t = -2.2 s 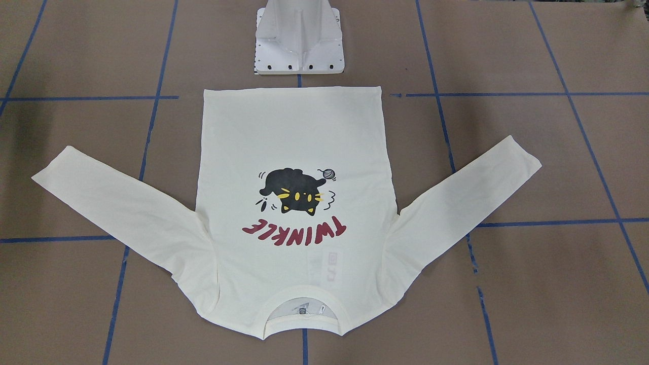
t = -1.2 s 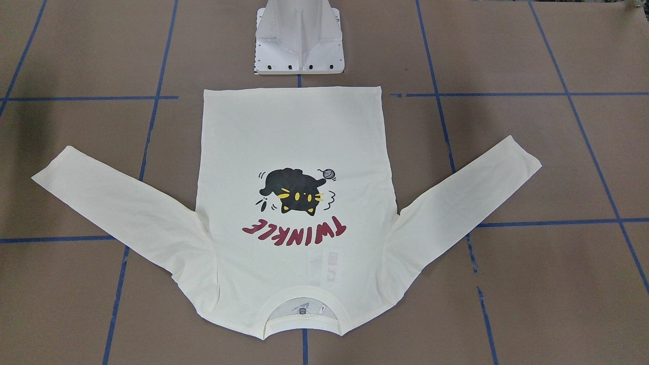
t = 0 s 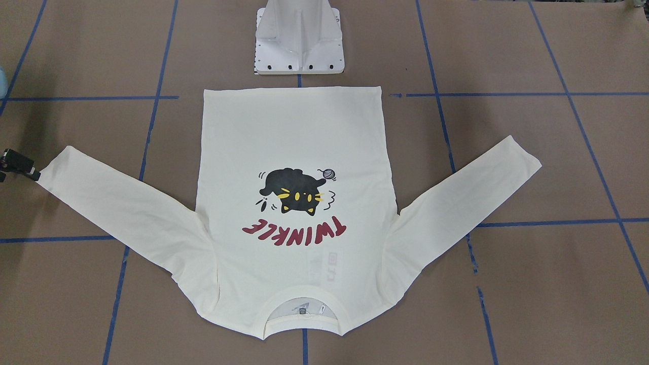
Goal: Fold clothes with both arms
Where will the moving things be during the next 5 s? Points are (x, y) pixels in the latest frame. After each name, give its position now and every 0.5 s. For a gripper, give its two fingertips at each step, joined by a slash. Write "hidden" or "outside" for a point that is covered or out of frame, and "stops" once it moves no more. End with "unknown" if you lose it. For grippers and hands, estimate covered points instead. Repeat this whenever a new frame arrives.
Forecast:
cream long-sleeve cat shirt: (294, 212) (294, 212) (294, 212) (294, 212) (295, 212) (301, 212) (308, 213) (315, 214) stops
robot's left gripper: outside outside outside outside outside outside outside outside outside (648, 154)/(612, 145) (590, 151)/(561, 146)
robot's right gripper: (40, 181)/(8, 183) (47, 180)/(17, 181) (49, 180)/(24, 181) (43, 181)/(38, 181) (74, 174)/(74, 174) (213, 189)/(213, 189) (343, 204)/(342, 204) (393, 198)/(393, 198) (417, 192)/(393, 193) (383, 179)/(345, 180) (275, 193)/(240, 191)

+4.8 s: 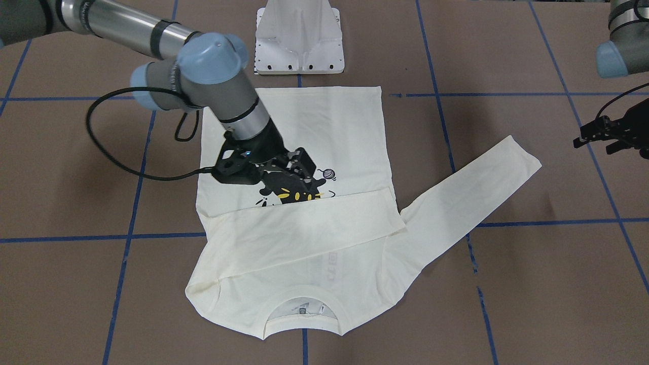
cream long-sleeve cat shirt: (316, 214) (316, 214) (316, 214) (316, 214) (316, 214) (316, 214) (316, 214) (312, 214) (307, 214) (301, 215) (299, 215)
robot's left gripper: (607, 152)/(576, 146) (571, 153)/(546, 149) (559, 159)/(536, 155) (548, 160)/(528, 156) (540, 160)/(525, 157) (528, 161)/(528, 161) (510, 151)/(510, 150) (421, 149)/(421, 149) (306, 195)/(305, 195) (243, 209)/(242, 209) (215, 206)/(210, 205)
robot's right gripper: (313, 188)/(277, 187) (224, 191)/(190, 191) (207, 189)/(174, 188) (206, 189)/(172, 188) (207, 188)/(173, 187) (207, 185)/(173, 185) (204, 184)/(171, 184) (192, 180)/(159, 179) (156, 180)/(124, 177) (128, 183)/(95, 180) (127, 184)/(94, 181)

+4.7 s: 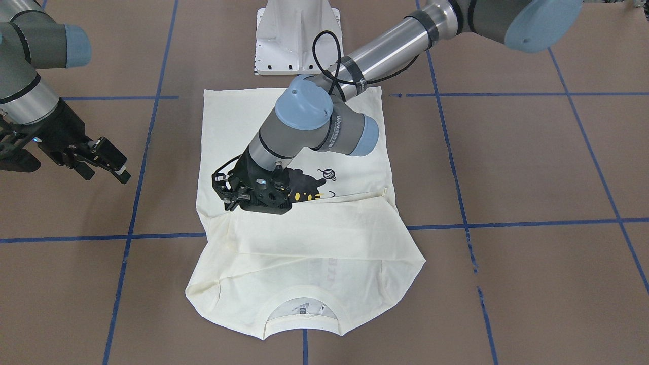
robot's left gripper: (230, 209)/(227, 209) (213, 199)/(200, 197) (284, 176)/(262, 173) (355, 174)/(334, 171) (372, 172)/(350, 170) (372, 172)/(349, 169) (372, 172)/(349, 169) (372, 172)/(348, 170) (371, 171)/(347, 169) (375, 132)/(355, 134) (379, 93)/(363, 98)
robot's right gripper: (127, 183)/(94, 180) (136, 185)/(102, 182) (198, 173)/(168, 169) (236, 133)/(208, 127) (237, 114)/(213, 107) (226, 107)/(206, 98) (220, 105)/(201, 95) (217, 102)/(204, 95) (211, 95)/(211, 95) (209, 88)/(209, 88) (209, 84)/(209, 84)

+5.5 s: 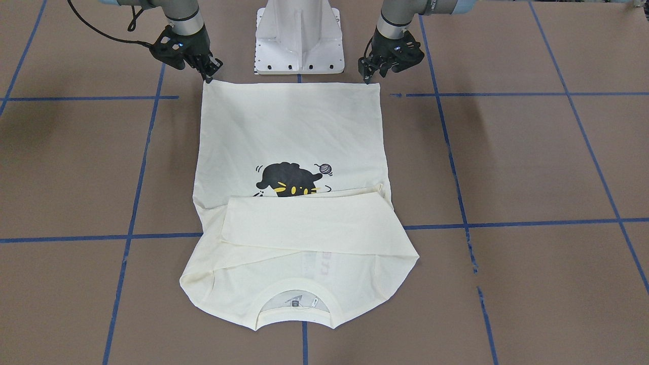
cream long-sleeve cat shirt: (296, 208) (296, 208) (296, 208) (296, 207) (296, 207) (299, 201) (302, 194) (304, 200) (305, 214) (306, 226) (307, 227)
robot's left gripper: (381, 78)/(366, 84) (381, 79)/(366, 85) (381, 84)/(367, 89) (377, 86)/(370, 89) (369, 75)/(369, 75) (364, 41)/(364, 41) (364, 61)/(364, 61) (397, 135)/(397, 136) (428, 200)/(428, 201) (427, 234)/(427, 234) (429, 237)/(420, 240)
robot's right gripper: (210, 85)/(209, 85) (210, 86)/(209, 85) (209, 86)/(209, 86) (209, 86)/(208, 86) (209, 86)/(209, 86) (205, 72)/(204, 72) (204, 86)/(204, 86) (197, 162)/(196, 162) (185, 238)/(185, 238) (199, 269)/(198, 269) (212, 274)/(206, 272)

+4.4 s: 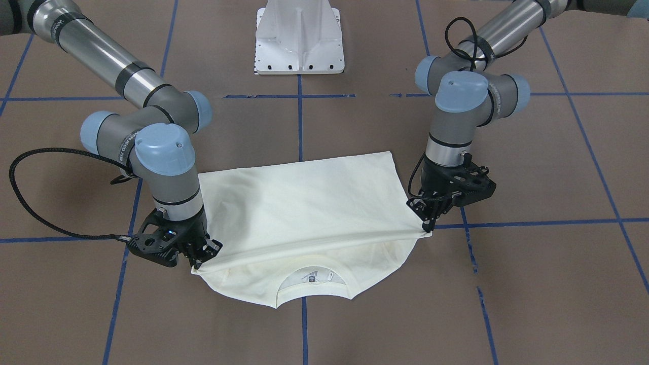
cream long-sleeve cat shirt: (306, 226) (307, 227) (307, 228) (307, 228) (307, 228) (307, 228) (300, 217) (284, 193) (268, 169) (259, 155) (259, 155)
robot's left gripper: (427, 231)/(427, 231) (430, 238)/(422, 240) (417, 219)/(405, 221) (416, 204)/(403, 206) (417, 204)/(403, 206) (418, 205)/(405, 207) (418, 205)/(405, 208) (413, 201)/(399, 203) (401, 189)/(387, 190) (378, 166)/(364, 167) (367, 143)/(352, 146)
robot's right gripper: (198, 267)/(197, 267) (209, 275)/(205, 274) (212, 237)/(192, 232) (202, 196)/(182, 186) (214, 189)/(195, 178) (212, 185)/(202, 180) (205, 175)/(205, 175) (199, 133)/(199, 133) (199, 77)/(198, 77) (213, 56)/(202, 53) (218, 83)/(193, 77)

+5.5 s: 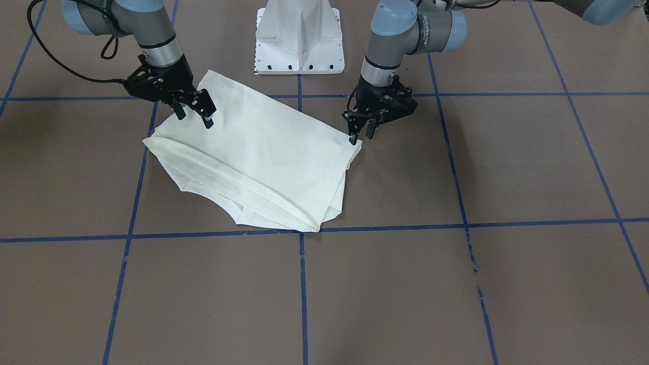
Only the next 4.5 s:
cream long-sleeve cat shirt: (259, 155) (259, 155) (259, 155) (259, 155) (270, 165) (294, 185) (317, 204) (322, 208) stops
robot's left gripper: (367, 139)/(352, 145) (364, 139)/(350, 144) (362, 139)/(349, 144) (356, 144)/(355, 144) (372, 143)/(371, 143) (399, 178)/(399, 178) (404, 260)/(404, 260) (395, 254)/(388, 256) (402, 224)/(389, 225) (403, 222)/(390, 224)
robot's right gripper: (210, 130)/(185, 123) (208, 139)/(182, 131) (208, 140)/(182, 132) (208, 140)/(182, 132) (209, 140)/(184, 132) (221, 139)/(195, 133) (229, 141)/(203, 135) (248, 143)/(221, 138) (290, 147)/(263, 144) (295, 138)/(276, 140)

